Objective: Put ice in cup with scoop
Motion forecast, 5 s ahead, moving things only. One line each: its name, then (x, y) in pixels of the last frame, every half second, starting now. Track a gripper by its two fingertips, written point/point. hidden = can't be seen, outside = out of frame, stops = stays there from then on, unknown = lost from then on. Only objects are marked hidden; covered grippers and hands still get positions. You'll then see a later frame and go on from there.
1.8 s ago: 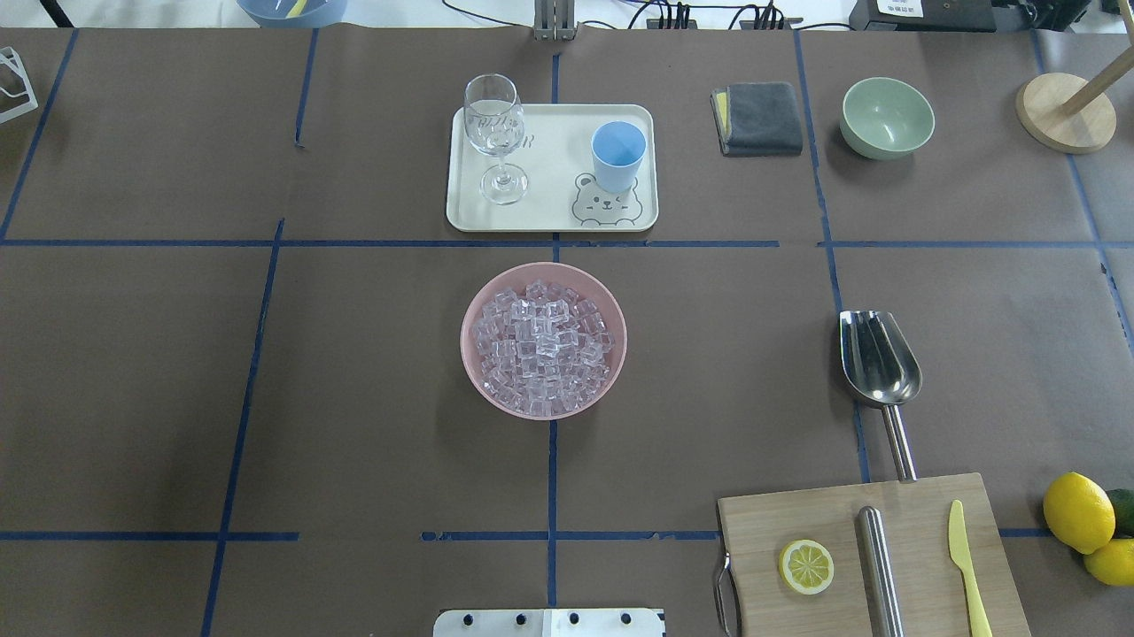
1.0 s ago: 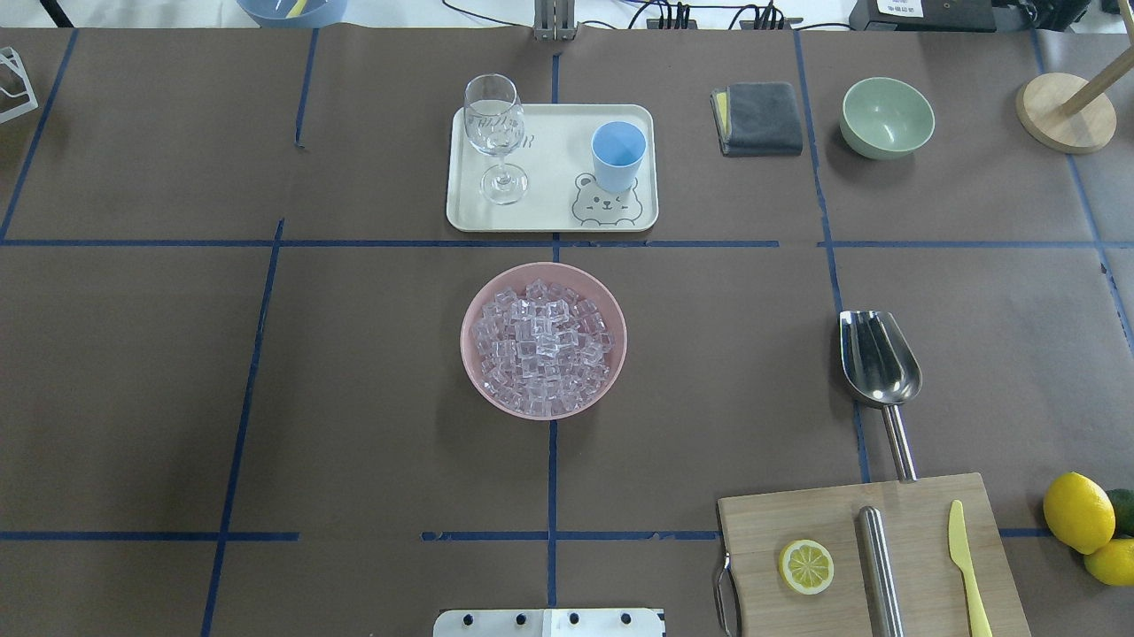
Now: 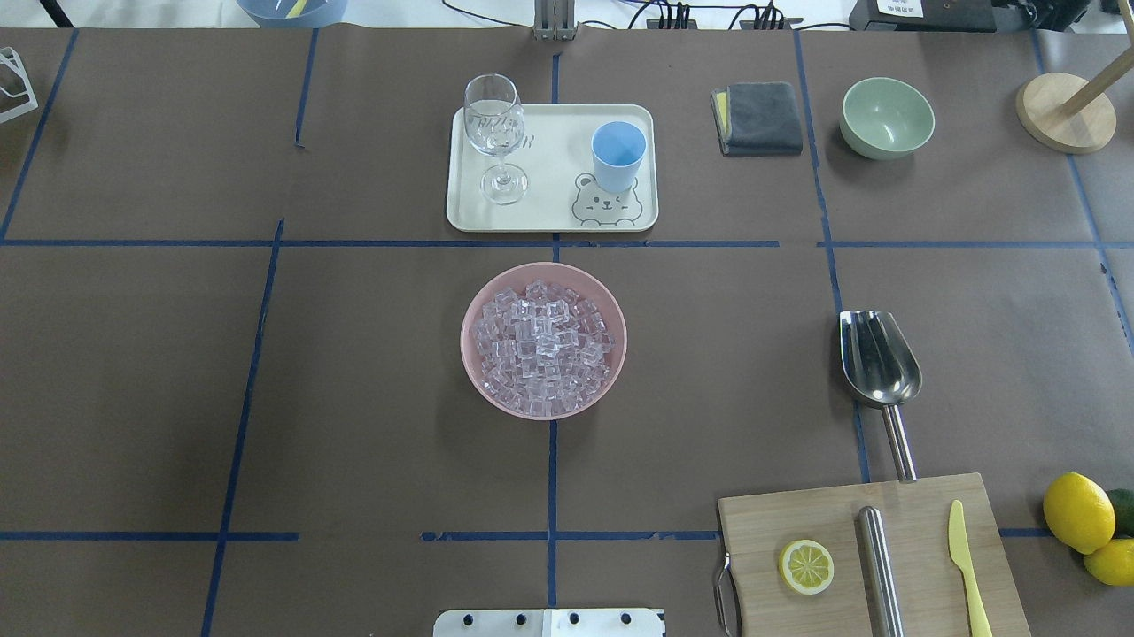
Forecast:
robot's left gripper: outside outside outside/(2, 164) (160, 172)/(176, 231) (323, 259)/(324, 320) (414, 313)/(413, 374) (449, 325)/(450, 386) (454, 327)/(455, 388) (466, 323)/(468, 385) stops
robot's right gripper: outside outside outside outside outside outside outside (1020, 292)/(1090, 280) (957, 321)/(1026, 311) (910, 355)/(980, 354) (857, 416)/(929, 417)

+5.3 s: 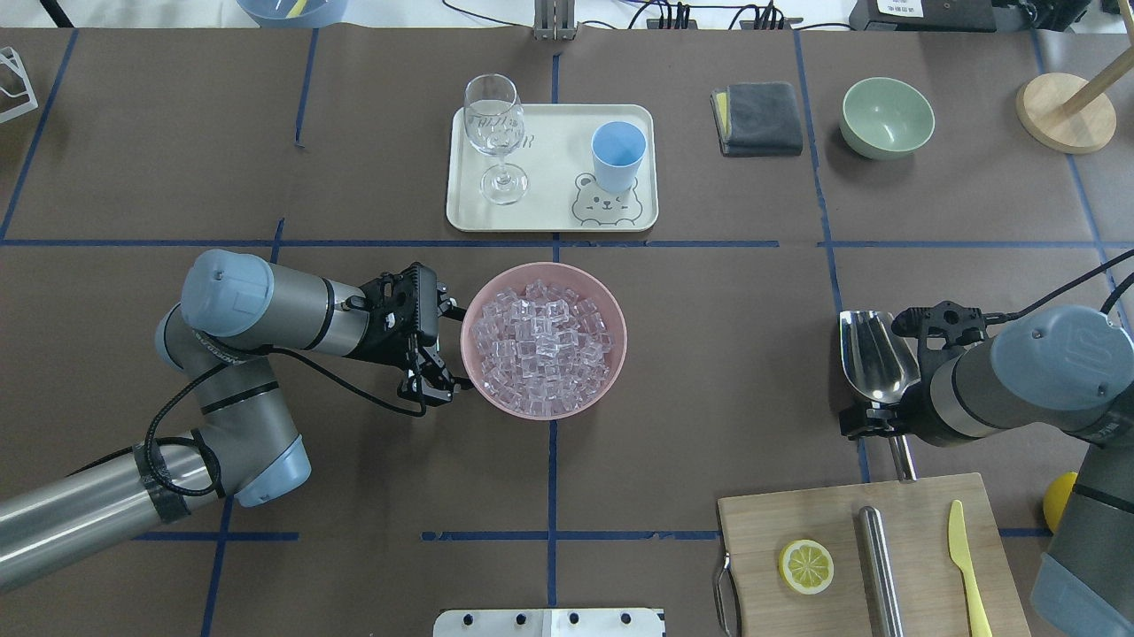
metal scoop: (882, 372) (883, 372) (884, 372) (879, 371) (855, 367) (820, 359) (782, 358) (685, 363) (658, 373) (636, 382) hidden
robot's right gripper: (850, 431)/(920, 432) (856, 441)/(920, 441) (864, 445)/(921, 444) (883, 449)/(899, 448) (875, 442)/(890, 437) (864, 430)/(876, 421) (816, 428)/(829, 417) (748, 431)/(762, 419) (737, 436)/(748, 420) (720, 427)/(730, 410) (700, 421)/(710, 404)

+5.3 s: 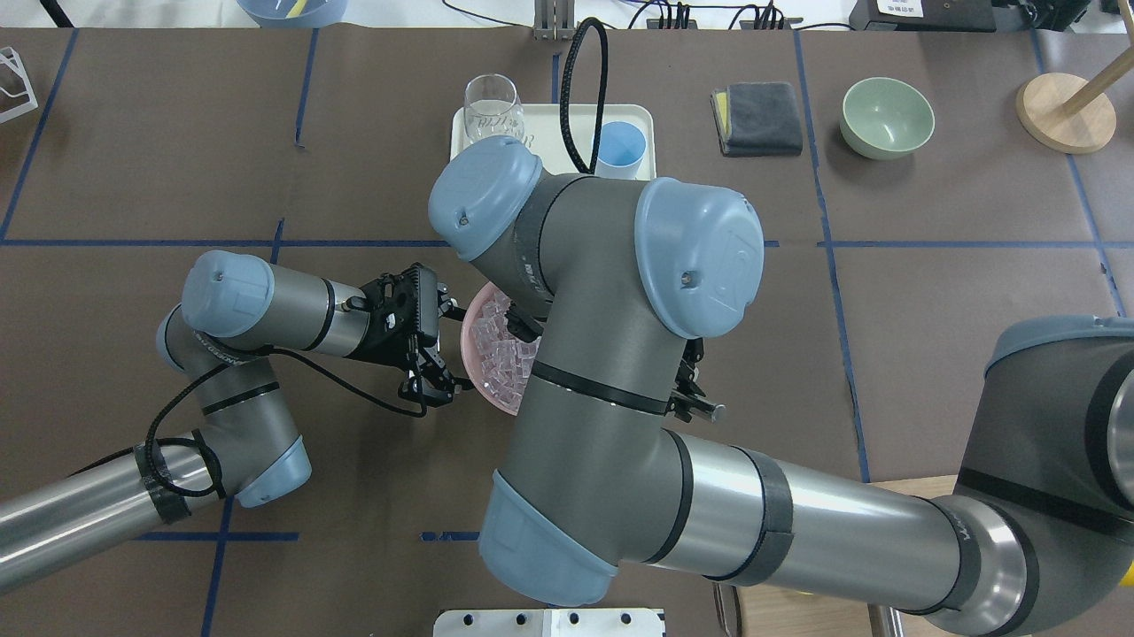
metal scoop: hidden hidden hidden hidden hidden hidden (561, 336) (595, 294) (621, 208) (636, 155) (659, 145)
robot's right gripper: (685, 416)/(695, 399) (670, 409)/(680, 393) (654, 403)/(664, 387) (641, 401)/(650, 385) (633, 403)/(643, 388) (631, 403)/(640, 390) (646, 406)/(656, 391) (672, 369)/(684, 355) (691, 292)/(704, 280) (699, 229)/(712, 217) (757, 189)/(768, 176)

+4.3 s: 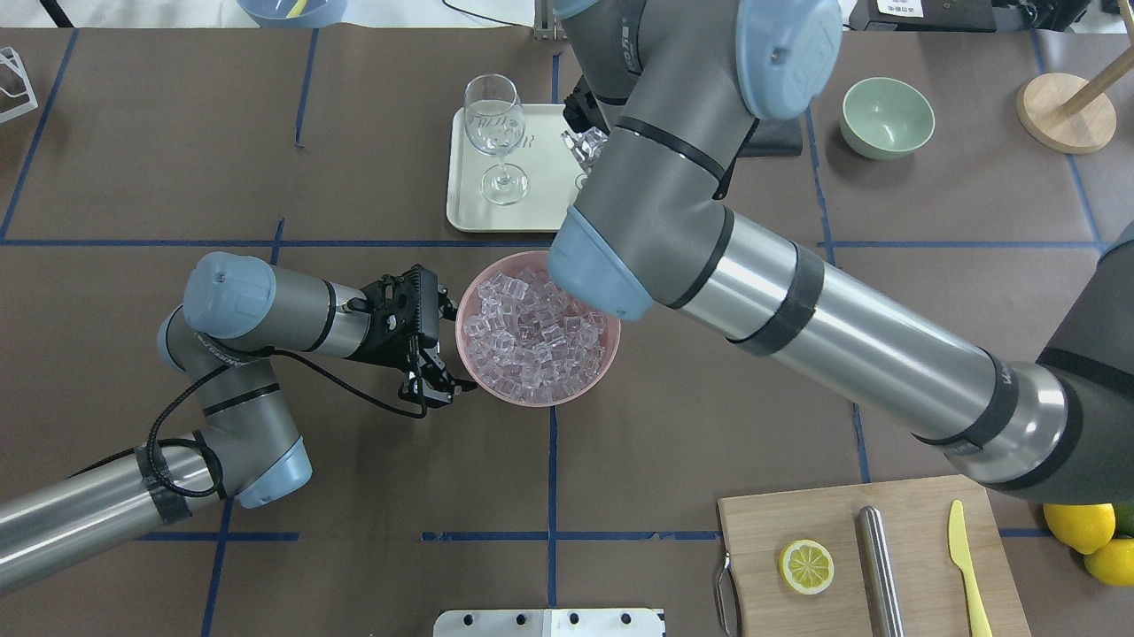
metal scoop: (627, 159) (649, 149) (671, 139) (693, 133) (705, 131) (705, 131) (705, 131) hidden hidden (871, 212) (933, 292)
robot's right gripper: (689, 251)/(703, 240) (733, 203)/(745, 191) (777, 181)/(788, 168) (796, 167)/(805, 153) (805, 161)/(813, 146) (805, 161)/(813, 145) (804, 160)/(812, 145) (802, 163)/(812, 149) (843, 203)/(856, 191) (928, 303)/(946, 294) (966, 386)/(983, 381)

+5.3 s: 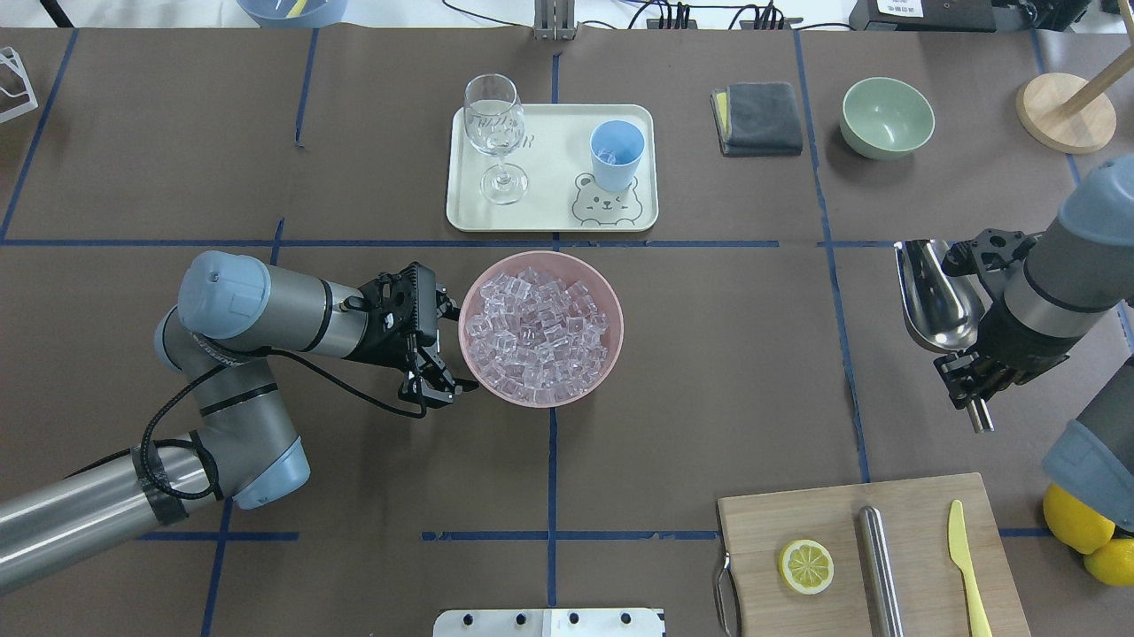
metal scoop: (941, 311) (910, 353) (890, 350) stops
robot's left gripper: (466, 324)/(470, 386) (465, 325)/(469, 386) (464, 325)/(468, 387) (464, 325)/(467, 387) (464, 325)/(467, 387) (464, 325)/(468, 387) (464, 325)/(467, 387) (464, 322)/(468, 384) (460, 318)/(464, 381) (438, 293)/(444, 355) (337, 220)/(353, 276)
robot's right gripper: (952, 405)/(968, 402) (921, 445)/(937, 442) (900, 439)/(916, 436) (900, 437)/(916, 435) (902, 437)/(918, 434) (890, 435)/(931, 430) (881, 396)/(951, 389) (905, 324)/(980, 316) (1042, 266)/(1117, 243) outside outside

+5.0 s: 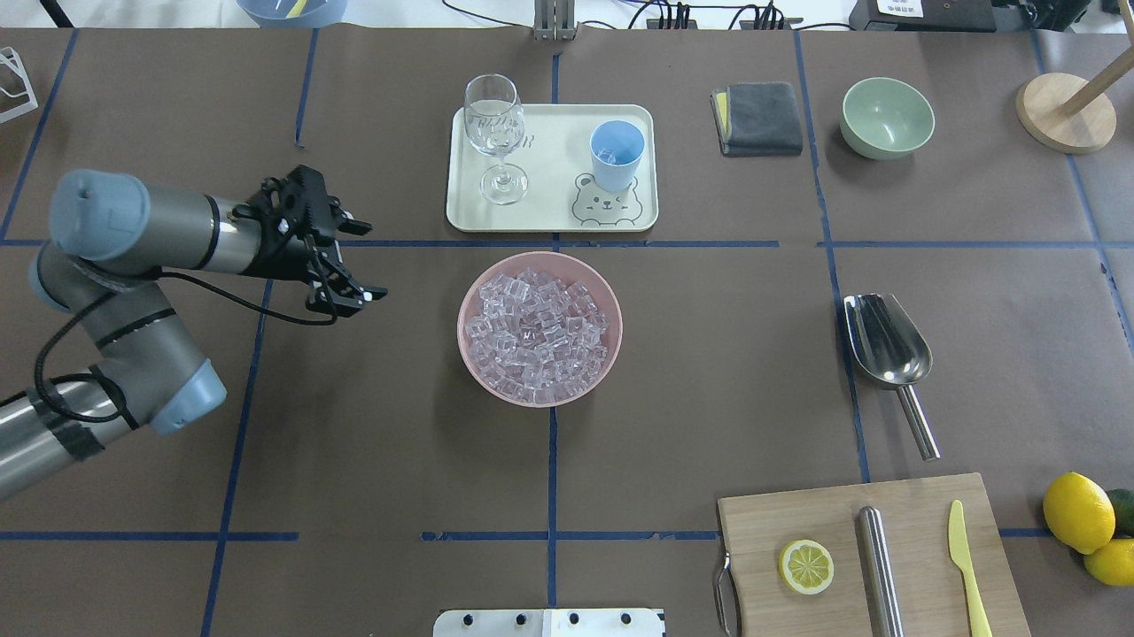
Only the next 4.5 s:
robot's left gripper: (342, 222)/(358, 279) (174, 147)/(206, 195) outside outside outside outside outside stops

